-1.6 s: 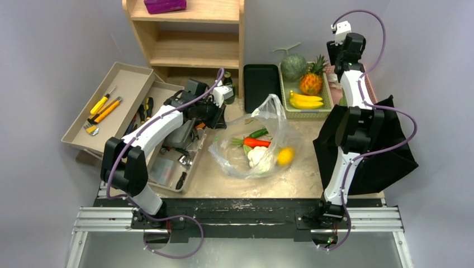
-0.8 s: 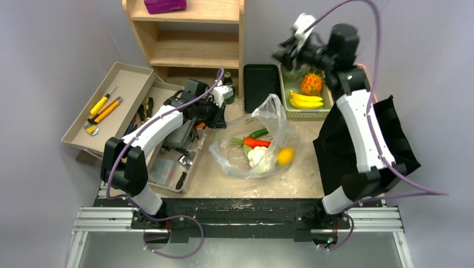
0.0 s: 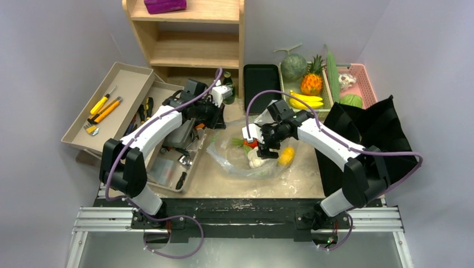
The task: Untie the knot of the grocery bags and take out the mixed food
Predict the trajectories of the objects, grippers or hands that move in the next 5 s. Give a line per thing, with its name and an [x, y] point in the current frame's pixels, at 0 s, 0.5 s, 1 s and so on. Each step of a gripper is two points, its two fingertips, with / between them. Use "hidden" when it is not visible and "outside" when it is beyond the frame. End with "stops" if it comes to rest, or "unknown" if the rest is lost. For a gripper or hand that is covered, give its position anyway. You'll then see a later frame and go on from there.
white cauliflower: [258, 158] [258, 157] [254, 150] [239, 112] [267, 87] [326, 70] [364, 59] hidden hidden [362, 81] [362, 81]
robot's right gripper: [262, 158]/[258, 142] [262, 165]/[260, 149] [256, 147]/[256, 146] [243, 122]/[243, 119] [277, 26]/[281, 24] [342, 56]/[346, 55] [350, 62]/[366, 61] [347, 54]/[369, 51] [261, 85]/[264, 75] [254, 149]/[253, 140] [254, 144]/[256, 133]

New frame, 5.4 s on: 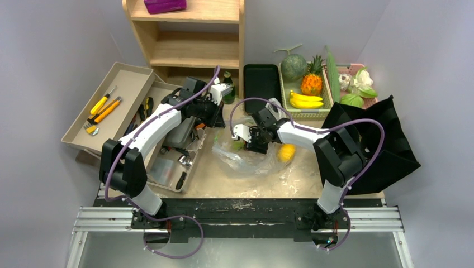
orange carrot: [253, 145] [251, 131] [267, 76] [315, 33] hidden [345, 77] hidden [346, 77] stops
robot's right gripper: [256, 151]/[256, 142] [254, 136]/[254, 130] [261, 78]/[265, 74] [328, 43]/[334, 43] [355, 58]/[362, 58] [339, 57]/[358, 57] [262, 98]/[263, 93] [268, 163]/[266, 148] [265, 163]/[267, 143] [265, 160]/[269, 142] [255, 139]/[258, 127]

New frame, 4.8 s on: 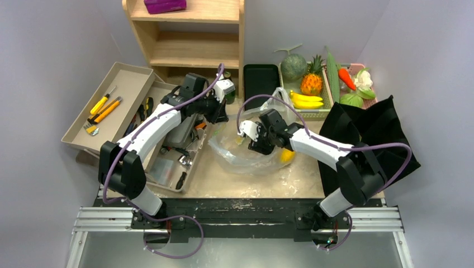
clear plastic bag: [253, 141] [242, 141] stops
round brown fruit: hidden [253, 103] [274, 66] [316, 38] hidden [343, 76] [321, 95] [309, 105] [308, 106] [308, 104] [315, 100]
yellow lemon: [287, 154] [266, 155] stops
robot's right gripper: [261, 150]/[264, 139] [249, 113]/[254, 102] [270, 73]/[275, 68] [322, 44]/[336, 43] [344, 58]/[357, 59] [343, 62]/[363, 65] [322, 51]/[342, 49] [304, 80]/[317, 72] [297, 102]/[312, 94] [302, 110]/[316, 103] [307, 98]/[319, 93]

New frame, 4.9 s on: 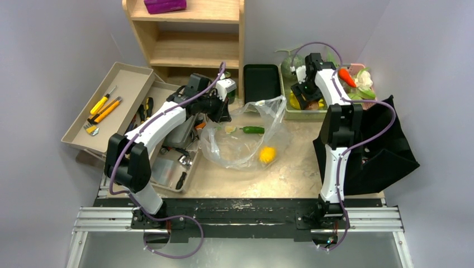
clear plastic bag: [244, 138] [244, 138] [244, 138] [244, 138] [245, 142] [247, 142] [250, 139] [252, 140] [253, 136] [254, 133] [255, 132]
round brown fruit: [308, 103] [336, 91] [344, 95] [344, 98] [344, 98] [344, 98] [344, 98] [344, 98] [344, 98] hidden [344, 98]
green chili pepper: [253, 130] [253, 130] [253, 130] [253, 130] [253, 130] [255, 129] [255, 129] [256, 125] [254, 107] [298, 40] hidden
yellow lemon: [267, 155] [267, 155] [267, 155] [267, 155] [268, 155] [273, 153] [279, 150] [277, 156] stops
robot's right gripper: [304, 107]/[316, 102] [334, 84]/[349, 81] [333, 89]/[352, 84] [299, 72]/[314, 62] [253, 123]/[254, 121] [255, 127]/[256, 122] [257, 136]/[259, 127] [255, 132]/[255, 128] [248, 104]/[250, 100] [287, 9]/[291, 7] [345, 58]/[349, 58]

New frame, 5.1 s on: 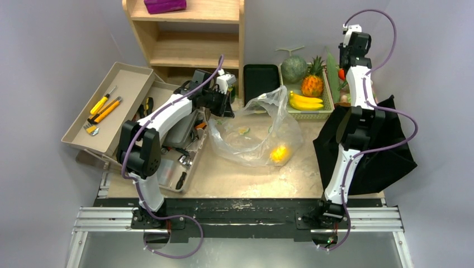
clear plastic bag: [256, 132] [255, 132] [255, 132] [255, 135] [256, 139] [256, 140] [253, 136] [249, 128] [248, 126] [249, 129] [253, 134]
yellow lemon: [279, 154] [279, 154] [279, 154] [280, 156] [281, 158] [281, 158] [277, 154] [270, 147] [267, 141] [266, 138] hidden
robot's left gripper: [234, 116]/[234, 116] [233, 117]/[233, 117] [233, 113]/[233, 113] [236, 114]/[236, 114] [236, 110]/[236, 110] [237, 109]/[237, 109] [237, 109]/[237, 109] [236, 101]/[236, 103] [240, 83]/[242, 96] [255, 126]/[254, 130] [267, 131]/[262, 147]
robot's right gripper: [347, 61]/[350, 61] [337, 65]/[355, 62] [283, 65]/[301, 55] [275, 130]/[290, 121] [270, 120]/[285, 109] [263, 126]/[276, 109] [260, 126]/[272, 111] [269, 114]/[269, 114] [265, 110]/[265, 110] [269, 116]/[269, 116] [269, 120]/[269, 120]

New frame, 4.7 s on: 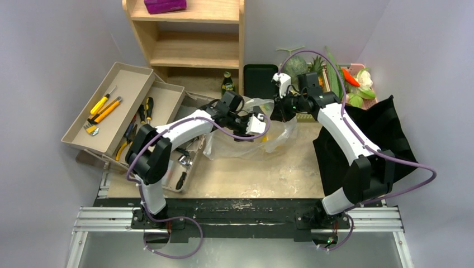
clear plastic bag: [250, 131] [255, 137] [260, 144] [259, 145] [259, 146] [260, 144] [263, 141] [262, 145] [265, 148] [265, 149] [265, 154]
yellow lemon: [265, 136] hidden hidden hidden [270, 151] [273, 150] [278, 150] [277, 155] [279, 157] [280, 160] [274, 149]
robot's left gripper: [257, 130]/[254, 141] [273, 136]/[267, 154] [282, 142]/[274, 161] [249, 147]/[244, 160] [271, 143]/[269, 153] [276, 141]/[281, 156] [278, 142]/[285, 156] [269, 156]/[274, 169] [272, 154]/[277, 171] [286, 157]/[288, 174] [274, 146]/[276, 160]
robot's right gripper: [271, 118]/[271, 118] [272, 120]/[272, 120] [272, 125]/[272, 125] [272, 130]/[272, 130] [273, 134]/[273, 134] [275, 130]/[275, 130] [279, 131]/[279, 131] [285, 139]/[285, 139] [289, 144]/[289, 144] stops

